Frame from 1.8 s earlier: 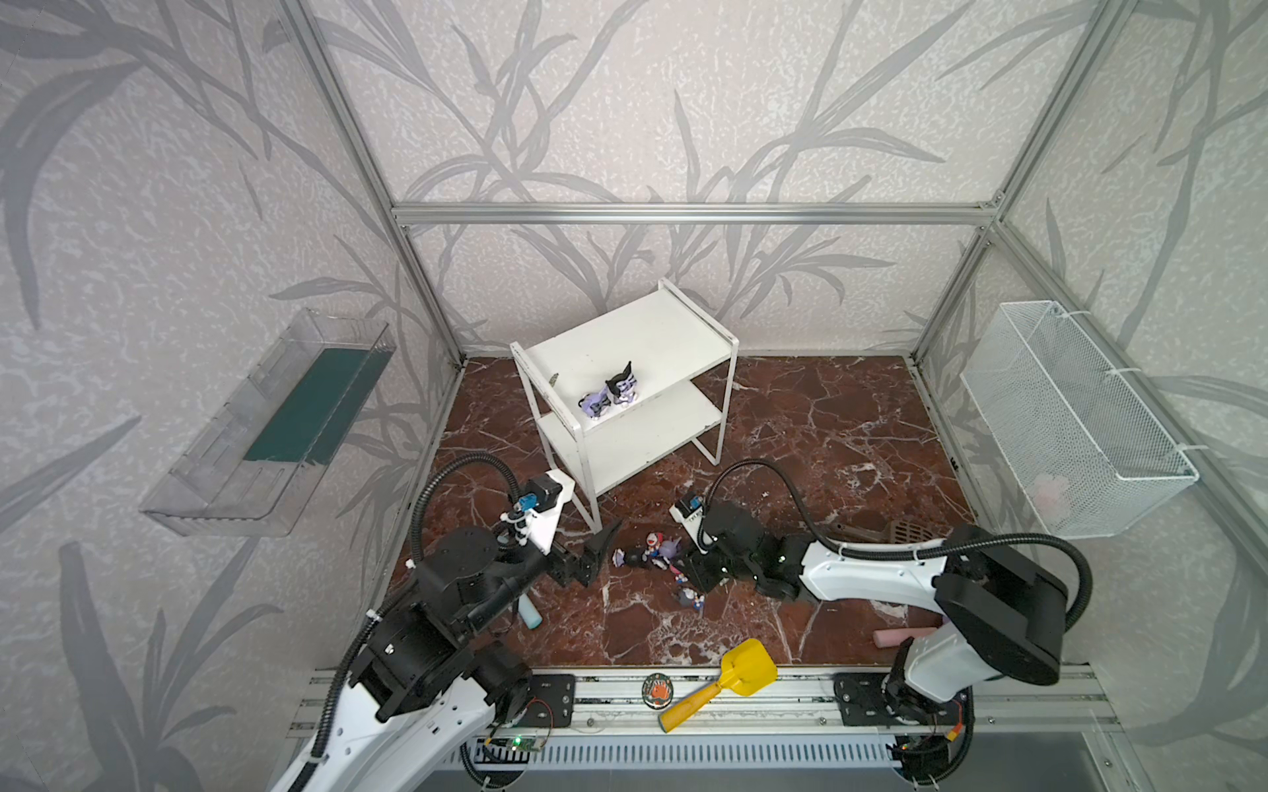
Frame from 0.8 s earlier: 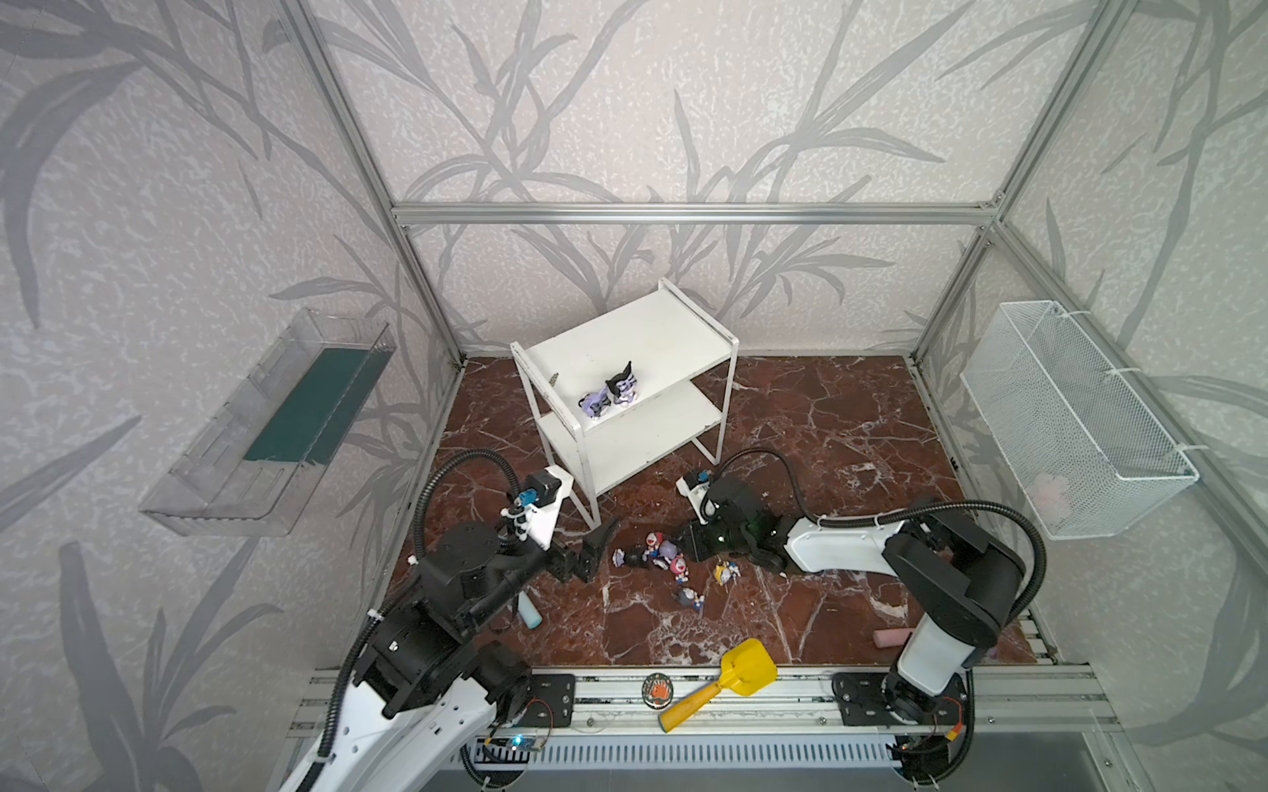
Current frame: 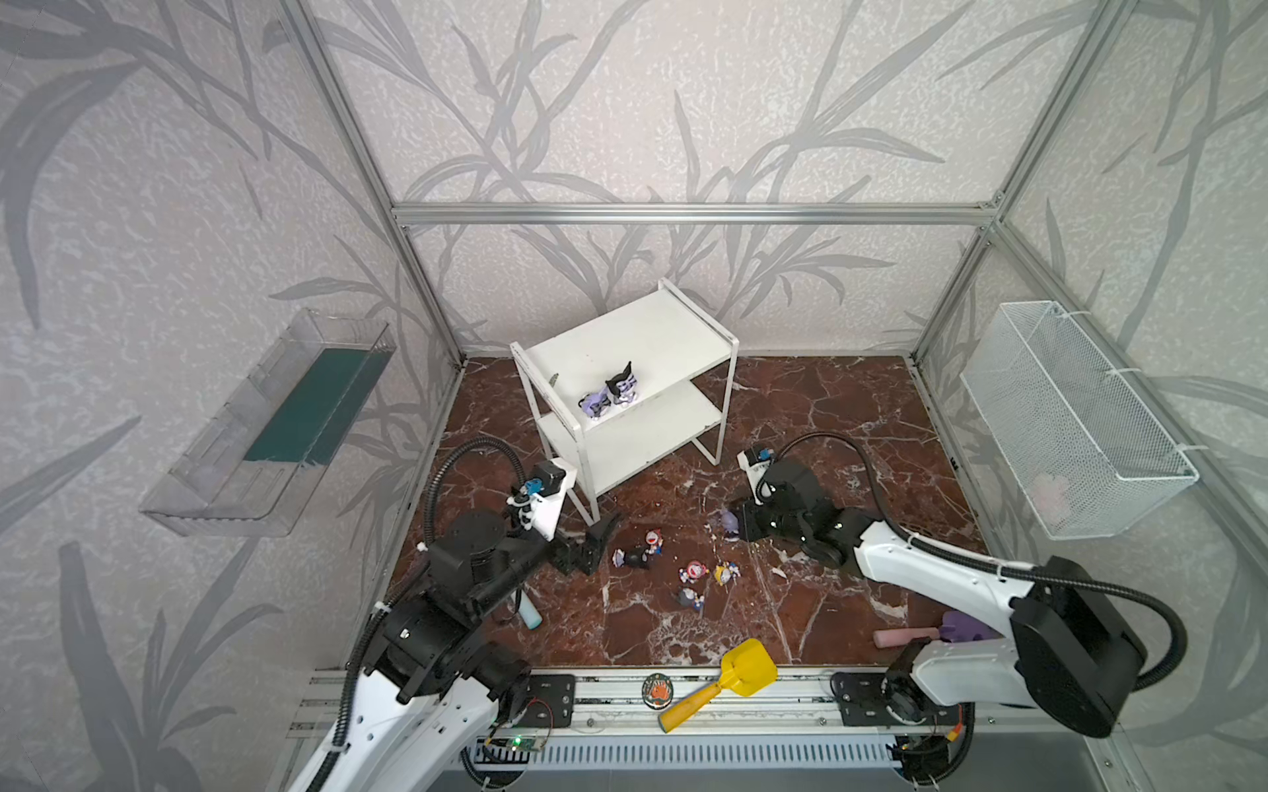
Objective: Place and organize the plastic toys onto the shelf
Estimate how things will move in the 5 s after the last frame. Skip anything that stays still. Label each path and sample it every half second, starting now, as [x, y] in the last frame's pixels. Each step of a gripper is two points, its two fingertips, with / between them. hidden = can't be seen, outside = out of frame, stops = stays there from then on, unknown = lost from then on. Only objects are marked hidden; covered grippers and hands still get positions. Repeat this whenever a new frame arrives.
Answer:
purple figurine: [731, 523] hidden hidden [787, 535] [785, 535] hidden hidden [753, 531] [742, 545] [734, 553] [735, 558]
robot's left gripper: [572, 476]/[619, 512] [572, 475]/[619, 509] [573, 475]/[619, 510] [572, 476]/[619, 511] [573, 476]/[619, 512] [575, 476]/[620, 512] [580, 477]/[624, 513] [632, 495]/[667, 540] [687, 527]/[719, 574] [701, 539]/[718, 561] [715, 542]/[723, 556]
robot's right gripper: [731, 505]/[732, 505] [786, 521]/[788, 520] [733, 531]/[756, 523] [791, 528]/[822, 529] [781, 542]/[808, 544] [771, 548]/[790, 544] [777, 546]/[790, 543] [758, 544]/[767, 541] [739, 567]/[743, 560] [741, 578]/[743, 571] [741, 577]/[741, 569]

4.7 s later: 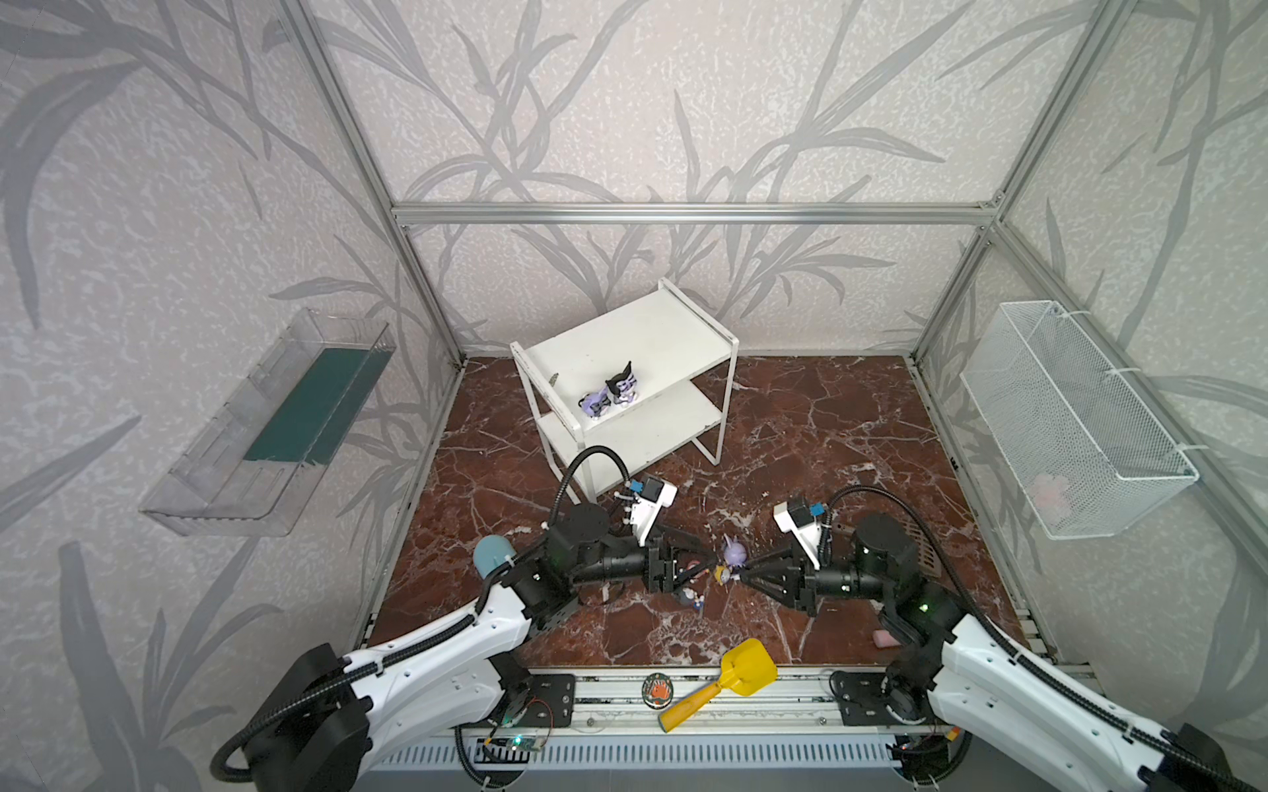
purple figurine: [733, 552] [736, 562] [751, 593] [755, 600] [753, 597] [751, 594] hidden hidden hidden hidden hidden
yellow-haired figurine: [725, 572] [725, 572] [741, 522] [751, 507] [753, 507] [753, 507] [753, 507] hidden hidden hidden hidden
robot's left gripper: [703, 543]/[715, 559] [721, 544]/[726, 554] [722, 540]/[727, 549] [683, 529]/[701, 548] [674, 525]/[701, 550] stops
robot's right gripper: [741, 578]/[742, 570] [742, 578]/[741, 570] [744, 561]/[747, 554] [769, 594]/[784, 590] [748, 618]/[767, 615] [744, 580]/[764, 575] [747, 560]/[769, 551] [735, 601]/[756, 596] [734, 577]/[755, 576] [740, 556]/[763, 551] [747, 553]/[773, 543]

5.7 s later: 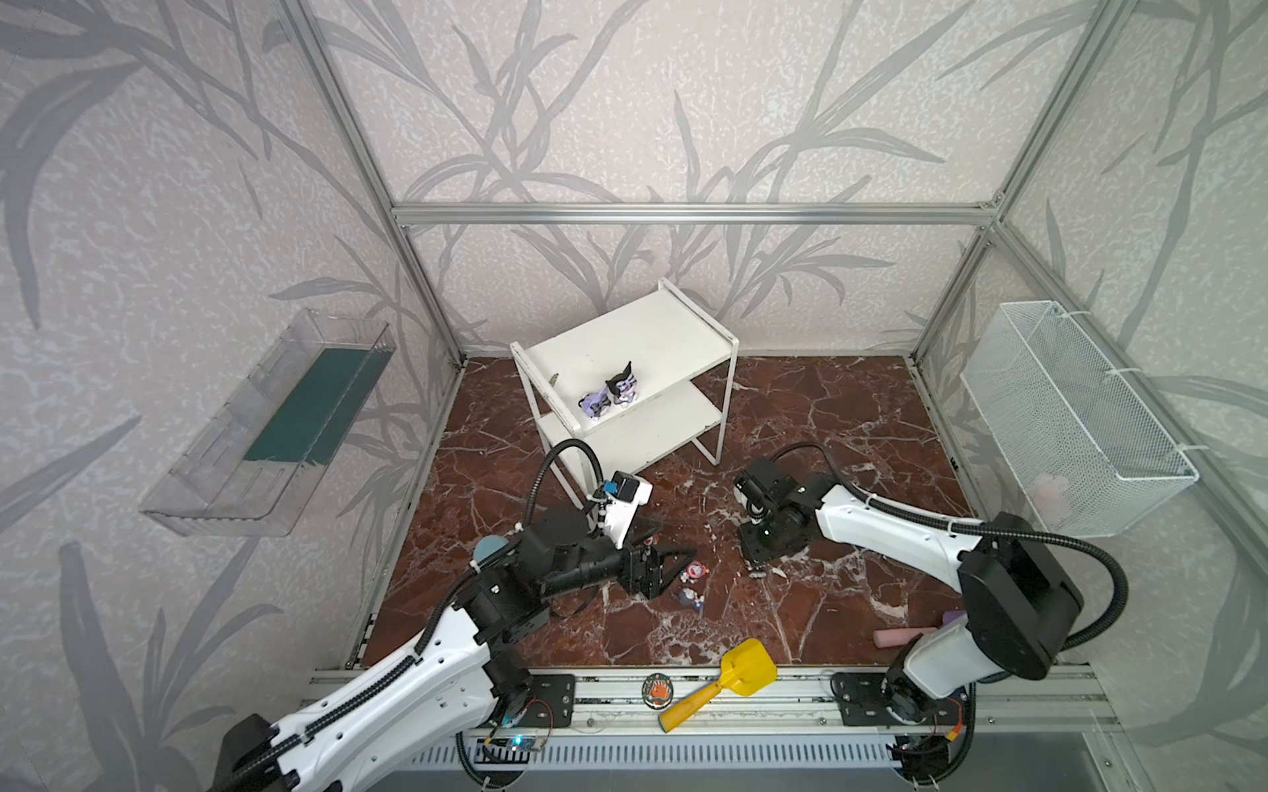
purple figurine: hidden hidden hidden [730, 511] [703, 440] [676, 370] [664, 368] stops
robot's left gripper: [666, 526]/[694, 554] [669, 530]/[704, 566] [660, 539]/[694, 579] [634, 536]/[672, 578] [599, 503]/[644, 545] [584, 478]/[632, 520] [581, 481]/[629, 523] stops
robot's right gripper: [743, 555]/[764, 547] [741, 557]/[759, 550] [741, 553]/[754, 549] [725, 502]/[735, 495] [702, 435]/[712, 423] [672, 367]/[683, 356] [656, 364]/[669, 354] [647, 366]/[661, 357] [652, 360]/[667, 352] [647, 363]/[667, 351] [648, 370]/[685, 349]

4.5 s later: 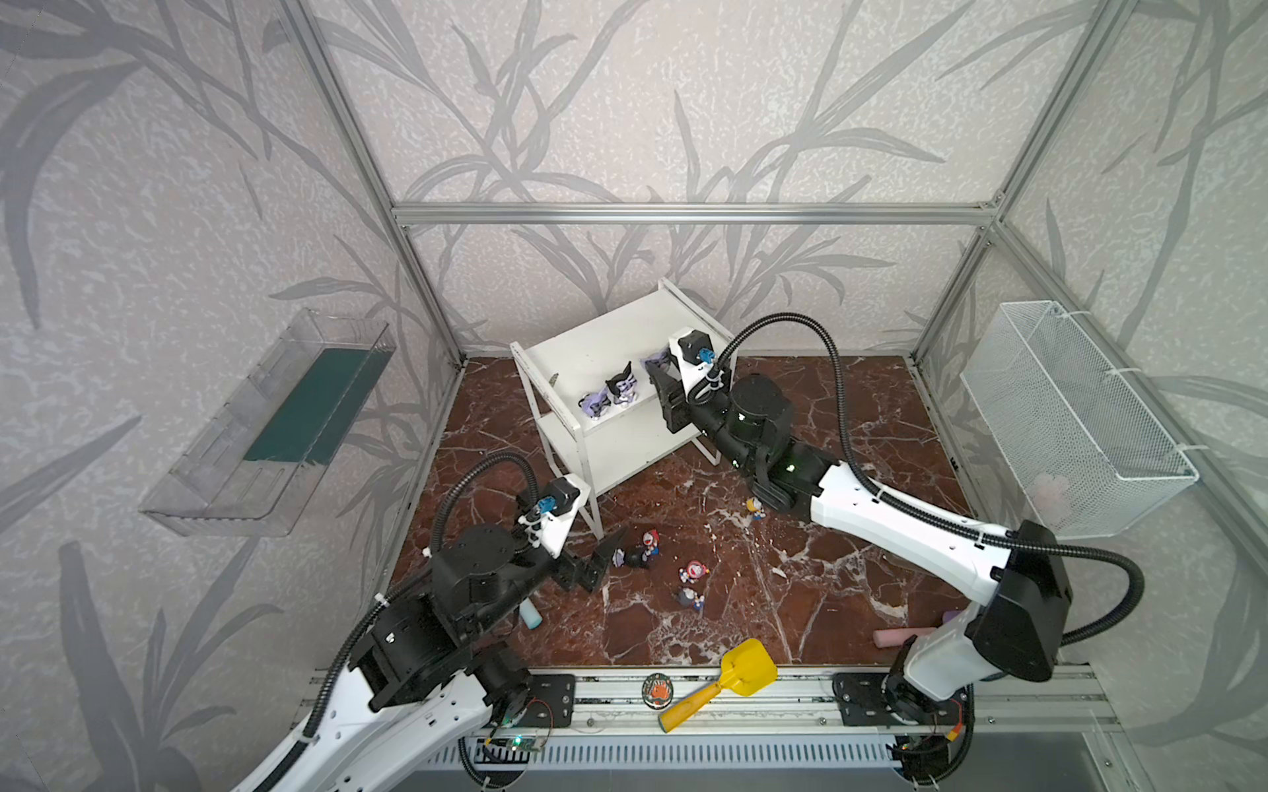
robot's left gripper: [578, 485]/[625, 528] [577, 485]/[625, 528] [579, 484]/[626, 525] [583, 491]/[631, 524] [605, 541]/[649, 555] [611, 549]/[656, 556] [616, 550]/[660, 554] [660, 563]/[702, 572] [684, 556]/[726, 574] [693, 556]/[731, 578] [708, 556]/[729, 570]
robot's right gripper: [647, 363]/[667, 351] [648, 370]/[685, 349] [731, 448]/[778, 420] [693, 566]/[722, 537] [676, 556]/[707, 529] [706, 552]/[744, 527] [720, 546]/[761, 521] [738, 541]/[783, 519] [759, 543]/[806, 524] [768, 563]/[811, 544] [773, 567]/[815, 549]

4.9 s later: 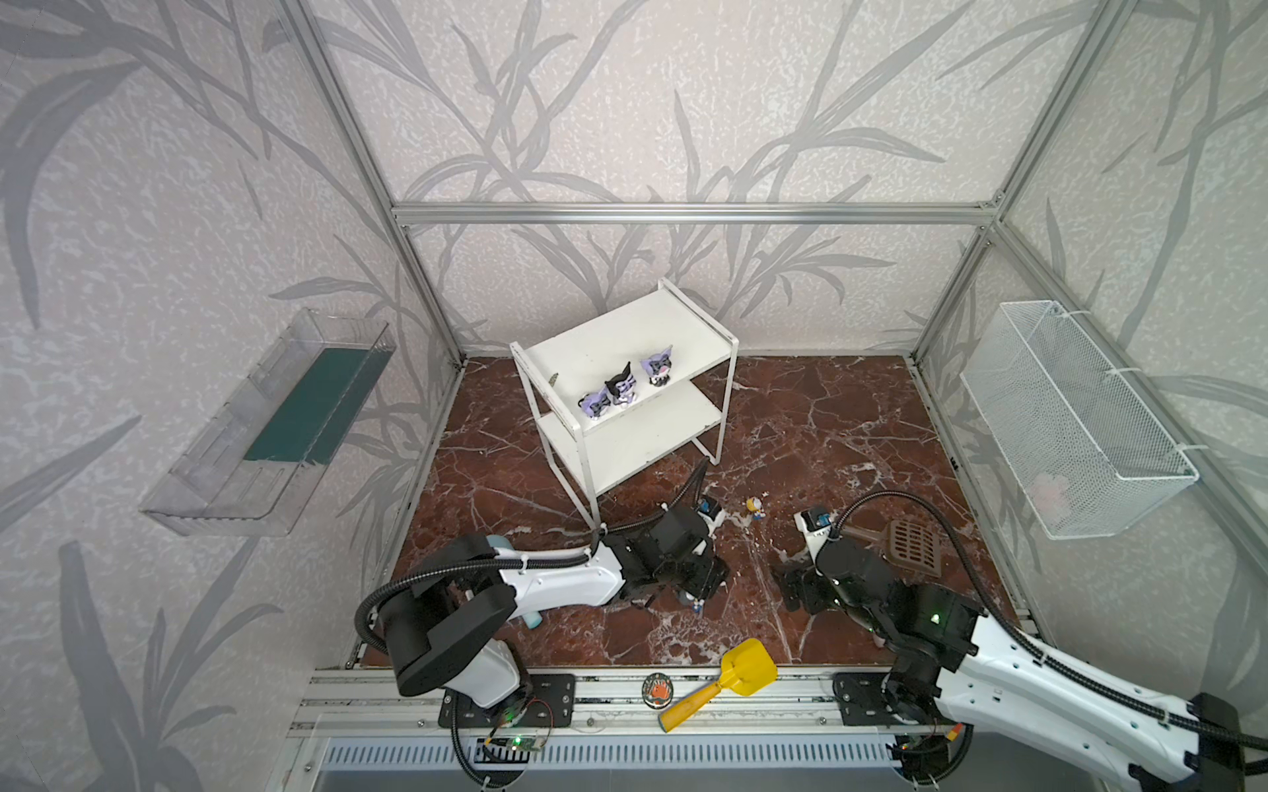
black and purple figurine: hidden hidden [689, 588] [693, 572] hidden hidden hidden [739, 548] hidden hidden [743, 554]
robot's left gripper: [706, 556]/[731, 572] [709, 562]/[717, 568] [708, 561]/[708, 562] [724, 534]/[725, 535] [737, 524]/[737, 524] [742, 522]/[754, 534] [725, 493]/[768, 524] [700, 518]/[742, 543] [721, 546]/[760, 569] [747, 566]/[786, 589] [721, 525]/[762, 547]
robot's right gripper: [772, 567]/[814, 549] [773, 570]/[813, 552] [773, 571]/[813, 552] [784, 563]/[827, 550] [830, 553]/[880, 559] [844, 553]/[895, 564] [837, 553]/[887, 561] [792, 561]/[839, 561] [790, 559]/[836, 559] [793, 556]/[839, 558] [777, 558]/[819, 555]

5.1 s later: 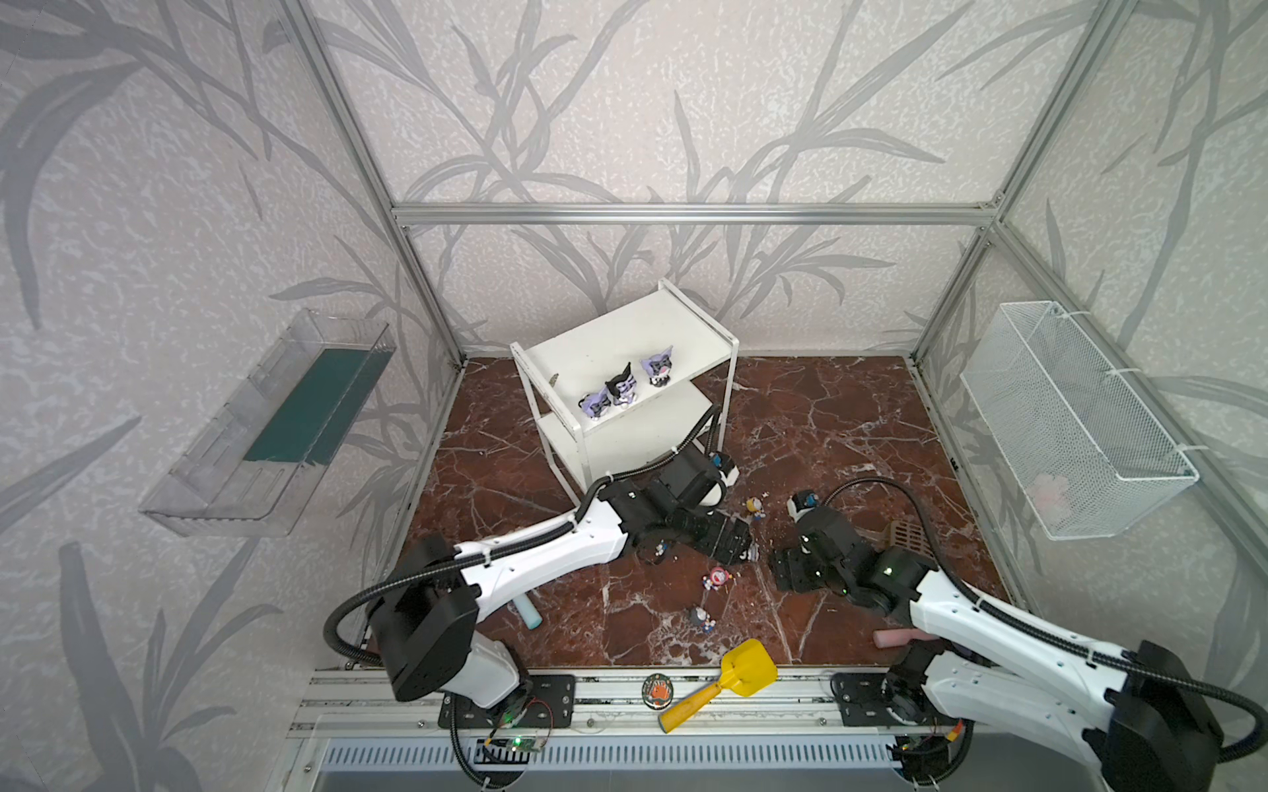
black and purple figurine: [743, 554] [741, 554] hidden hidden hidden hidden hidden hidden hidden [721, 495] [723, 428]
robot's left gripper: [710, 520]/[752, 543] [651, 521]/[694, 551] [616, 525]/[658, 564] [611, 525]/[652, 563] [617, 529]/[657, 568] [618, 529]/[657, 568] [618, 528]/[657, 568] [616, 528]/[655, 567] [616, 527]/[655, 567] [614, 525]/[654, 564] [614, 496]/[656, 537]
robot's right gripper: [769, 559]/[808, 551] [723, 543]/[750, 527] [725, 581]/[750, 564] [733, 565]/[758, 550] [729, 563]/[752, 551] [721, 560]/[743, 549] [721, 556]/[739, 545] [728, 558]/[742, 549] [726, 545]/[737, 537] [718, 501]/[728, 490] [723, 417]/[734, 406]

